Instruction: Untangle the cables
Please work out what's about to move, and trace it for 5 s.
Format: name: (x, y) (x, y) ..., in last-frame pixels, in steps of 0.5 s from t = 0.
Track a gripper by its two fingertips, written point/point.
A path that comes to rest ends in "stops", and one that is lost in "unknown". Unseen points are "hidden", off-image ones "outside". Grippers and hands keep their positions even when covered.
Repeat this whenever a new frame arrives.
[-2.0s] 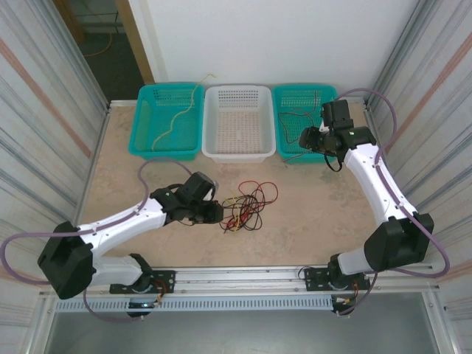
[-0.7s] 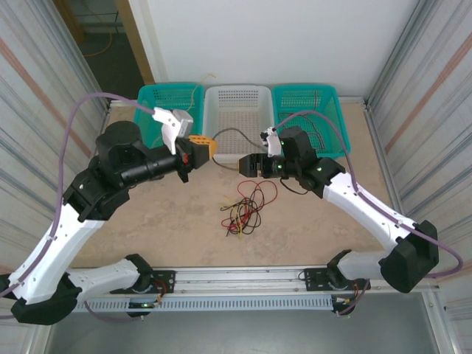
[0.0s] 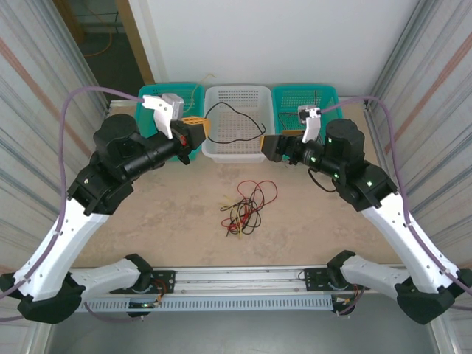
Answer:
black cable: (235, 123) (236, 123) (249, 133) (246, 124) (231, 137) stops
robot's left gripper: (209, 122)/(209, 123) (214, 122)/(214, 123) (231, 131)/(231, 131) (227, 98)/(228, 98) (225, 113)/(240, 114) (206, 126)/(219, 128) (202, 187)/(210, 187) (205, 189)/(212, 189) stops
robot's right gripper: (263, 137)/(282, 134) (250, 117)/(271, 116) (248, 92)/(270, 92) (271, 104)/(293, 106) (280, 142)/(302, 146) (258, 186)/(276, 187) (239, 208)/(250, 204) (235, 205)/(243, 200) (233, 208)/(244, 201) (232, 212)/(244, 204) (232, 216)/(242, 207)

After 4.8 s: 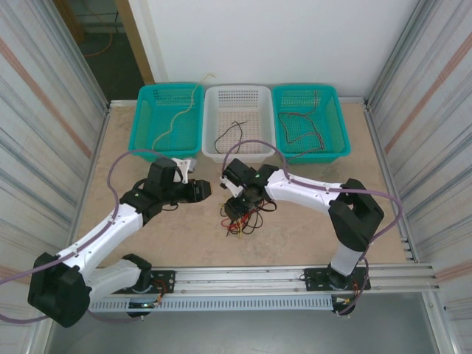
black cable: (242, 215) (242, 216) (242, 216) (239, 203) (238, 170) (240, 133) (241, 113) (235, 110) (237, 139) (247, 140) (249, 140)
robot's left gripper: (206, 189)/(213, 189) (206, 189)/(213, 189) (206, 189)/(212, 189) (209, 188)/(221, 188) (214, 182)/(225, 182) (204, 166)/(216, 168) (209, 143)/(224, 153) (218, 145)/(231, 148) (205, 163)/(219, 165) (213, 179)/(224, 180) (227, 196)/(237, 197)
robot's right gripper: (232, 214)/(242, 206) (233, 218)/(243, 210) (241, 213)/(242, 212) (234, 195)/(235, 195) (239, 156)/(240, 156) (259, 119)/(259, 119) (256, 102)/(256, 102) (250, 85)/(250, 85) (252, 94)/(262, 99) (249, 138)/(261, 139) (251, 190)/(262, 191)

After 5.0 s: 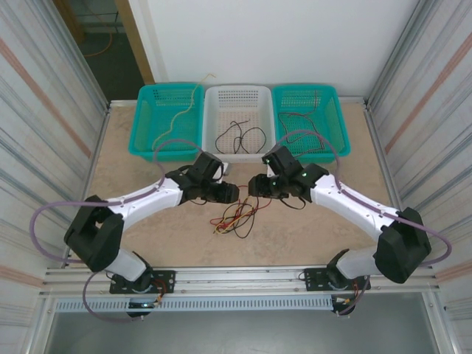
black cable: (237, 217) (237, 217) (237, 217) (238, 216) (238, 215) (238, 215) (240, 215) (243, 213) stops
yellow cable: (232, 216) (232, 216) (233, 216) (235, 215) (237, 213) (238, 213) (241, 213) (244, 211) stops
robot's left gripper: (227, 195)/(237, 196) (227, 194)/(238, 194) (228, 193)/(235, 194) (239, 197)/(243, 200) (244, 196)/(250, 200) (239, 199)/(245, 202) (243, 200)/(245, 201) (220, 189)/(220, 189) (208, 181)/(221, 184) (231, 183)/(240, 189) (231, 190)/(240, 195)
robot's right gripper: (252, 189)/(263, 190) (248, 199)/(256, 200) (251, 201)/(253, 201) (255, 203)/(256, 203) (257, 200)/(257, 200) (258, 198)/(259, 198) (258, 198)/(259, 198) (269, 194)/(270, 194) (270, 199)/(271, 199) stops

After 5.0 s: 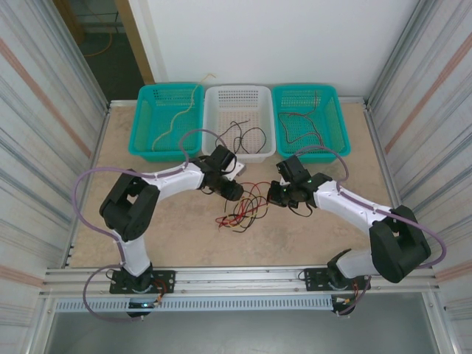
black cable: (242, 209) (242, 209) (244, 208) (246, 207) (249, 206) (244, 196) (239, 177) (234, 156) (231, 136) (229, 114) (233, 100)
robot's left gripper: (231, 190)/(240, 195) (232, 189)/(238, 193) (232, 191)/(238, 195) (239, 188)/(246, 193) (243, 191)/(243, 191) (233, 180)/(233, 180) (225, 164)/(226, 164) (206, 139)/(207, 139) (206, 109)/(206, 110) (200, 79)/(201, 79) (211, 66)/(212, 66)
robot's right gripper: (269, 198)/(270, 199) (269, 198)/(269, 198) (268, 196)/(269, 197) (266, 195)/(271, 196) (266, 193)/(273, 195) (265, 185)/(276, 188) (244, 172)/(258, 171) (243, 167)/(256, 166) (244, 167)/(260, 166) (258, 182)/(273, 183) (271, 178)/(285, 181)

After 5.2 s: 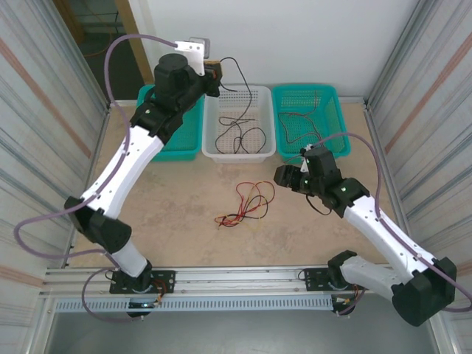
black cable: (237, 96) (233, 107) (233, 121) (233, 134) stops
black cable: (246, 210) (248, 209) (250, 207) (252, 206) (262, 203) (258, 191) (256, 186) (254, 181) (261, 181) (288, 192) (296, 193)
red cable: (245, 204) (246, 202) (247, 200) (249, 198) (256, 190) (247, 187) (246, 183) (244, 179) (258, 181) (274, 190) (278, 192)
yellow cable: (246, 204) (245, 200) (245, 195) (245, 190) (250, 167) (260, 149) (262, 141) (265, 134) (272, 124) (268, 144) (260, 159)
robot's left gripper: (218, 64)/(218, 64) (218, 88)/(236, 90) (198, 122)/(215, 124) (228, 184)/(241, 186) (228, 198)/(241, 199) (218, 204)/(231, 205) (216, 168)/(234, 176) (240, 181)/(254, 188) (225, 196)/(237, 199) (233, 158)/(251, 167) (223, 167)/(240, 171)
robot's right gripper: (277, 175)/(291, 179) (275, 176)/(289, 179) (260, 194)/(271, 195) (259, 173)/(259, 173) (262, 152)/(263, 152) (277, 129)/(277, 129) (272, 135)/(272, 135) (274, 122)/(274, 122) (297, 101)/(298, 101) (286, 108)/(286, 108) (272, 123)/(284, 125)

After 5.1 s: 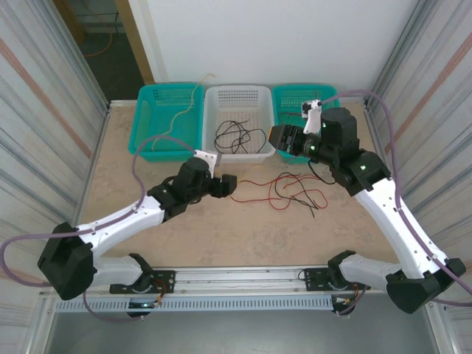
yellow cable: (258, 161) (252, 167) (241, 156) (234, 147) (232, 146) (227, 148) (223, 142) (219, 146) (218, 136) (162, 103) (154, 75)
robot's left gripper: (217, 175)/(235, 179) (223, 189)/(228, 191) (223, 169)/(223, 170) (205, 166)/(206, 166) (193, 157)/(194, 158) (189, 156)/(190, 157) (188, 153)/(189, 154) (171, 157)/(172, 157) (163, 163)/(164, 163) (134, 136)/(135, 136) (128, 106)/(129, 105)
robot's right gripper: (270, 132)/(283, 134) (264, 146)/(277, 148) (263, 155)/(280, 155) (252, 158)/(267, 156) (267, 141)/(283, 141) (257, 133)/(271, 139) (250, 145)/(255, 147) (276, 131)/(277, 132) (278, 108)/(280, 111) (280, 113)/(295, 125) (271, 123)/(287, 132)

